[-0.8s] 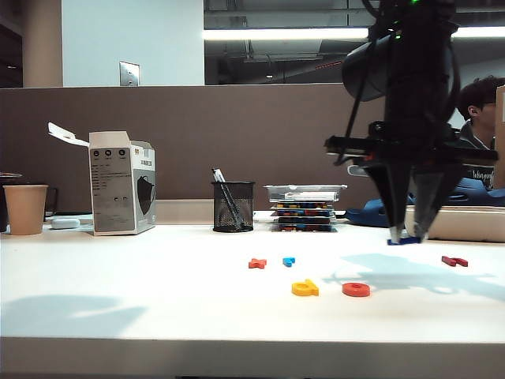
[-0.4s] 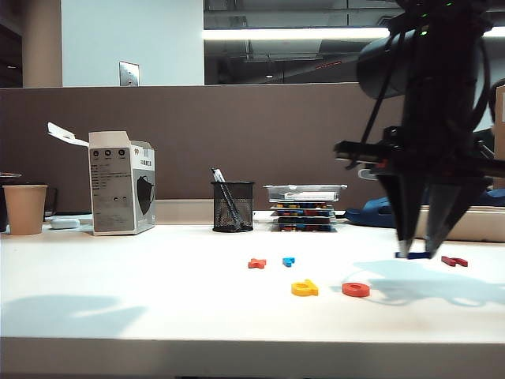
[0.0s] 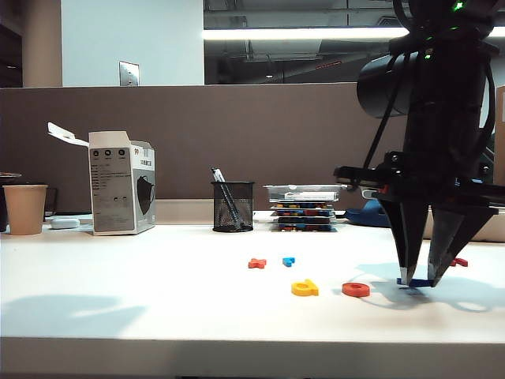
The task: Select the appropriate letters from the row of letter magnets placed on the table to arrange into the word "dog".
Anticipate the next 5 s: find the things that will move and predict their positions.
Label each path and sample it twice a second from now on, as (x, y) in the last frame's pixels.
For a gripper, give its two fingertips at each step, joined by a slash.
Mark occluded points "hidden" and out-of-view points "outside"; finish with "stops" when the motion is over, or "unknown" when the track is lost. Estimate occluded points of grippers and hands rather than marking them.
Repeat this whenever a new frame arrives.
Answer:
robot's right gripper: (408, 281)/(428, 283) (401, 278)/(420, 281) (409, 290)/(429, 292) (396, 290)/(433, 296) (389, 288)/(435, 296) (383, 280)/(439, 287) (354, 205)/(398, 212) (393, 103)/(396, 103) outside outside outside

